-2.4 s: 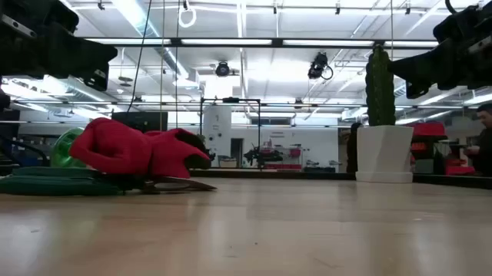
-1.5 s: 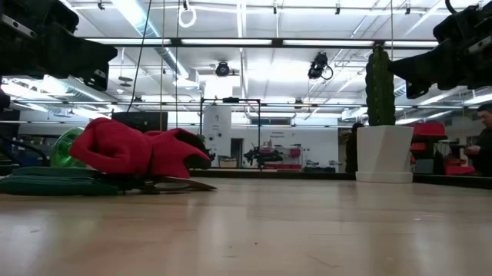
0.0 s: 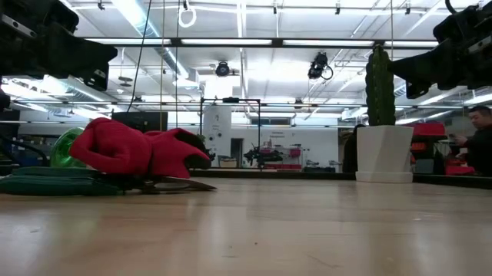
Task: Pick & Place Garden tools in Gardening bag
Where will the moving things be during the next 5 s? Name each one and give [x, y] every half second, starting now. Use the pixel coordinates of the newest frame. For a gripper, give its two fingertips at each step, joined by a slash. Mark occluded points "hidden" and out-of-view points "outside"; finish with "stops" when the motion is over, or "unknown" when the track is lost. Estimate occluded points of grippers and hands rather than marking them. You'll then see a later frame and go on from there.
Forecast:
robot's left gripper: [116, 56]/[114, 54] [116, 56]/[114, 54] [117, 55]/[115, 53] [117, 46]/[115, 44] [113, 19]/[111, 17] outside outside outside outside [179, 45]/[178, 44] [163, 79]/[162, 77]

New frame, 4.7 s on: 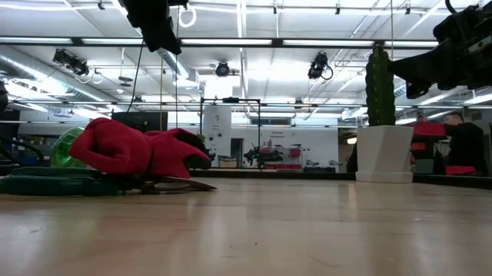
robot's left gripper: [179, 56]/[178, 55] [155, 86]/[153, 82] [146, 80]/[140, 70] [147, 82]/[140, 72] [147, 93]/[140, 86] [133, 114]/[123, 110] [131, 134]/[122, 134] [126, 144]/[114, 145] [133, 145]/[119, 147] [125, 154]/[109, 157] [119, 162]/[101, 166]

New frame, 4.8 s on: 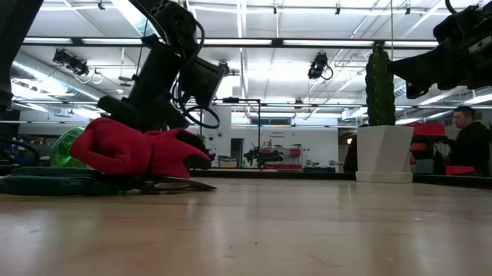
green spray bottle: [85, 151] [83, 151] [82, 150] [81, 149] [88, 144] [129, 122] [170, 97] [205, 74] [218, 67] stops
robot's left gripper: [123, 158]/[106, 161] [111, 167]/[92, 172] [112, 169]/[96, 173] [109, 170]/[99, 172] [111, 162]/[101, 163] [145, 133]/[139, 133] [196, 101]/[194, 98] [226, 72]/[226, 67] [238, 64]/[237, 58] stops
robot's right gripper: [388, 67]/[386, 68] [388, 67]/[386, 68] [388, 67]/[386, 68] [388, 67]/[386, 68] [388, 67]/[386, 68] [388, 67]/[386, 68] [388, 67]/[386, 68] [388, 67]/[386, 69] [388, 67]/[386, 68] [388, 66]/[386, 67] [382, 43]/[382, 45]

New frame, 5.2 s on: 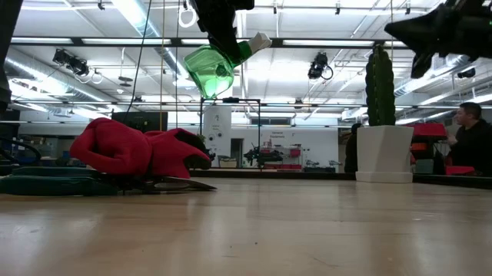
green spray bottle: [221, 65] [221, 65] [221, 66] [221, 67] [221, 67] [221, 68] [220, 69] [219, 69] [217, 70] [213, 72] [213, 72]
robot's left gripper: [238, 64]/[237, 58] [238, 64]/[237, 58] [237, 65]/[237, 59] [237, 65]/[237, 61] [237, 66]/[236, 61] [236, 66]/[236, 62] [236, 67]/[235, 64] [235, 68]/[235, 65] [235, 68]/[234, 65] [228, 71]/[227, 69] [228, 71]/[227, 70]
robot's right gripper: [385, 27]/[384, 28] outside outside [302, 13]/[304, 28] [284, 18]/[290, 49] [268, 29]/[279, 55] [259, 33]/[270, 60] [255, 41]/[266, 66] [253, 42]/[263, 64] [254, 44]/[261, 60] [253, 40]/[261, 60]

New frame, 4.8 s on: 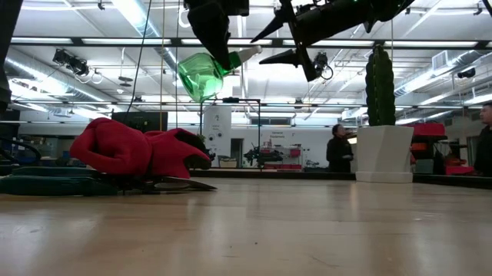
green spray bottle: [213, 72] [213, 72] [213, 72] [213, 72] [213, 72] [213, 75] [214, 79] [215, 84] [225, 81] [239, 75] [254, 68]
robot's left gripper: [228, 71]/[227, 70] [228, 71]/[227, 70] [228, 71]/[227, 70] [228, 71]/[227, 70] [228, 71]/[227, 70] [228, 71]/[227, 70] [219, 64]/[217, 62] [228, 29]/[229, 25] [227, 18]/[229, 10] [230, 13]/[233, 4] [211, 12]/[214, 1]
robot's right gripper: [253, 41]/[261, 60] [252, 44]/[261, 63] [247, 44]/[255, 63] [248, 46]/[255, 63] [250, 50]/[253, 58] [250, 52]/[252, 57] [250, 53]/[253, 58] [252, 58]/[254, 63] [257, 53]/[259, 58] [271, 47]/[273, 52] [285, 41]/[287, 46]

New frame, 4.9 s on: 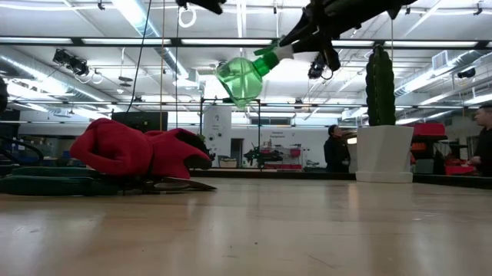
green spray bottle: [251, 74] [266, 41] [285, 37] [319, 0] [372, 0] hidden hidden hidden hidden hidden hidden
robot's left gripper: [219, 14]/[222, 3] outside outside outside outside outside outside outside outside stops
robot's right gripper: [282, 44]/[284, 49] [299, 15]/[300, 21] [315, 9]/[314, 15] outside outside outside outside outside outside outside outside

